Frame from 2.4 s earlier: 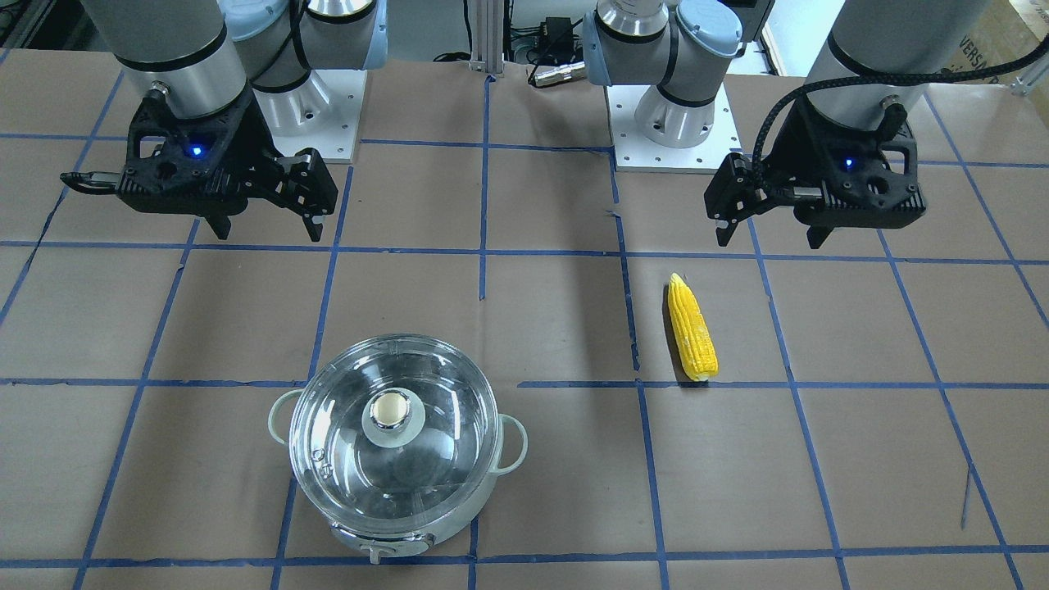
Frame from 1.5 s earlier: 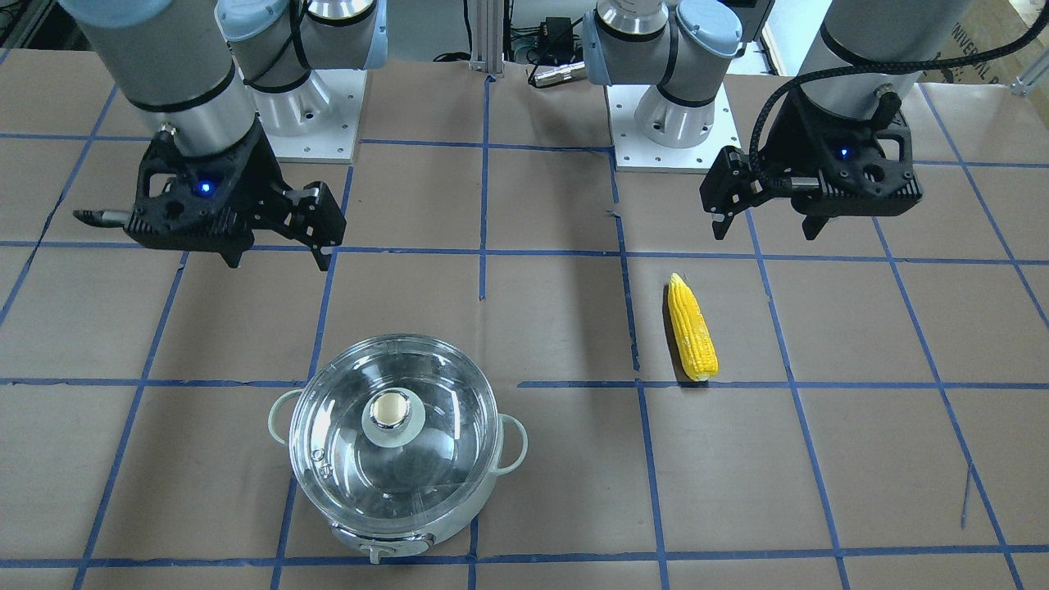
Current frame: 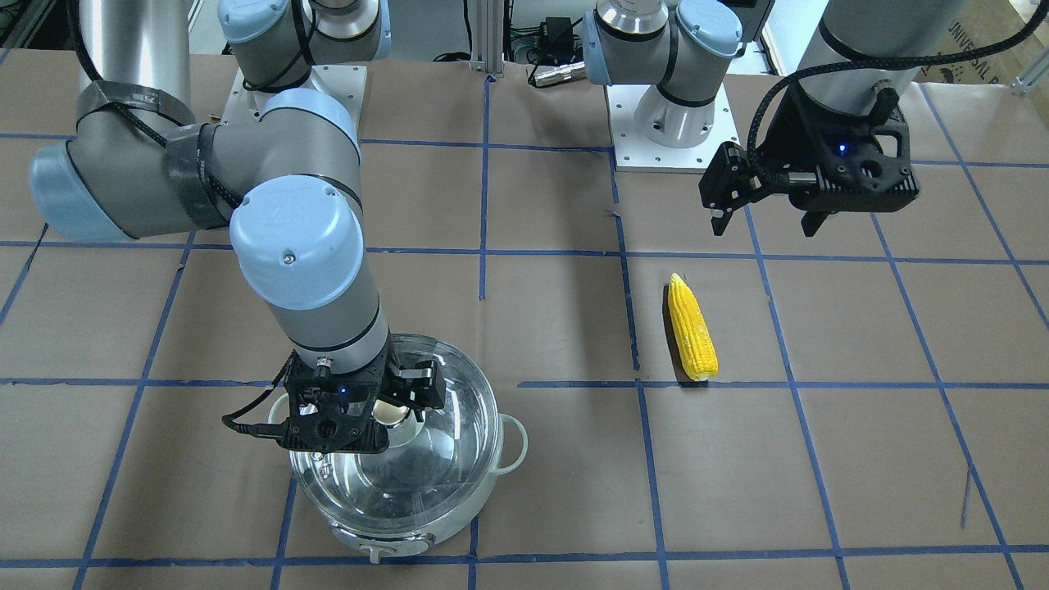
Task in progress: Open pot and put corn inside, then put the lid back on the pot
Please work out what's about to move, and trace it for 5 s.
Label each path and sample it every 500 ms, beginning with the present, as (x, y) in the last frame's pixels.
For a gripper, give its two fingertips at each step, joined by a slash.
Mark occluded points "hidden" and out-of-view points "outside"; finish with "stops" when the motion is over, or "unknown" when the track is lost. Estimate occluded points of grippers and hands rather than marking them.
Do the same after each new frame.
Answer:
glass pot lid: (393, 426) (393, 426) (393, 426) (392, 426) (391, 425) (381, 417) (311, 381) (245, 349) (201, 335) (158, 320) (124, 310)
robot's left gripper: (802, 231)/(720, 230) (802, 230)/(719, 230) (801, 230)/(719, 230) (801, 230)/(719, 229) (801, 230)/(719, 229) (808, 223)/(724, 223) (806, 222)/(725, 222) (786, 279)/(718, 278) (742, 330)/(684, 327) (720, 346)/(668, 343) (701, 343)/(679, 342)
robot's right gripper: (419, 415)/(344, 413) (416, 425)/(346, 422) (417, 424)/(357, 423) (412, 425)/(363, 423) (408, 423)/(367, 422) (408, 418)/(366, 417) (382, 389)/(336, 388) (255, 329)/(207, 331) (168, 282)/(123, 284) (141, 288)/(95, 289) (139, 303)/(93, 304)

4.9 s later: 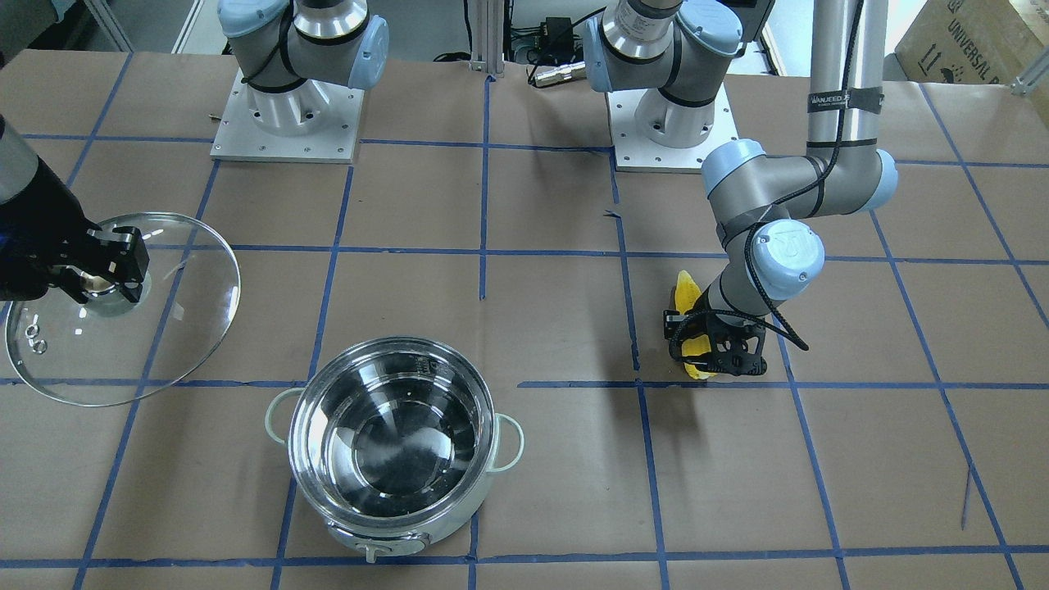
glass pot lid: (123, 308) (127, 318) (131, 327) (135, 335) (137, 336) (154, 337) (179, 339) (205, 341) (266, 364) (329, 389) (393, 415)
yellow corn cob: (692, 328) (631, 361) (570, 394) (506, 425) (434, 449) (402, 456) (392, 453) (383, 451) stops
robot's left gripper: (703, 343)/(677, 341) (682, 358)/(680, 358) (611, 392)/(608, 392) (490, 442)/(487, 442) (426, 468)/(423, 468) (423, 468)/(395, 465) (447, 465)/(373, 458) (504, 457)/(422, 453) (666, 375)/(583, 372) (758, 269)/(674, 267) (780, 232)/(693, 232)
robot's right gripper: (138, 299)/(92, 300) (141, 315)/(96, 316) (146, 324)/(101, 325) (149, 326)/(104, 327) (150, 327)/(105, 329) (155, 329)/(110, 331) (157, 328)/(113, 330) (216, 331)/(171, 331) (303, 349)/(258, 351) (387, 383)/(344, 390) (418, 405)/(376, 414)

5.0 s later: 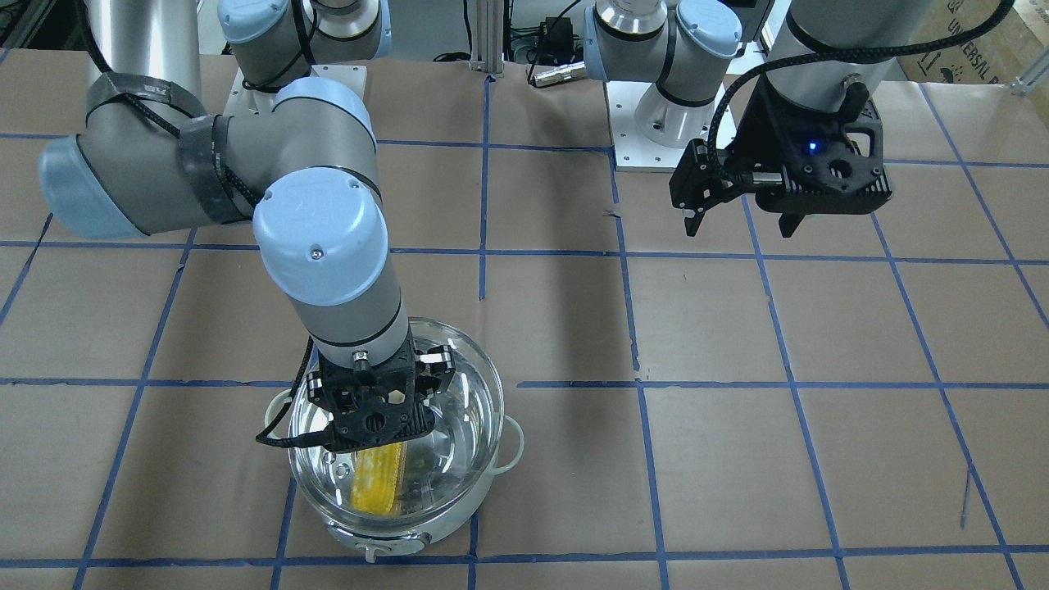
robot's left gripper: (780, 232)/(693, 231) (789, 227)/(702, 225) (789, 227)/(702, 224) (789, 226)/(702, 223) (789, 226)/(702, 223) (789, 226)/(702, 223) (788, 226)/(701, 223) (788, 226)/(701, 223) (787, 226)/(701, 223) (784, 220)/(699, 218) (789, 212)/(705, 210)
robot's right gripper: (419, 405)/(377, 414) (424, 414)/(383, 423) (419, 418)/(378, 427) (416, 419)/(375, 428) (414, 420)/(373, 429) (411, 420)/(370, 429) (405, 425)/(362, 433) (423, 428)/(348, 442) (396, 403)/(311, 416) (306, 328)/(218, 335) (257, 309)/(167, 312)

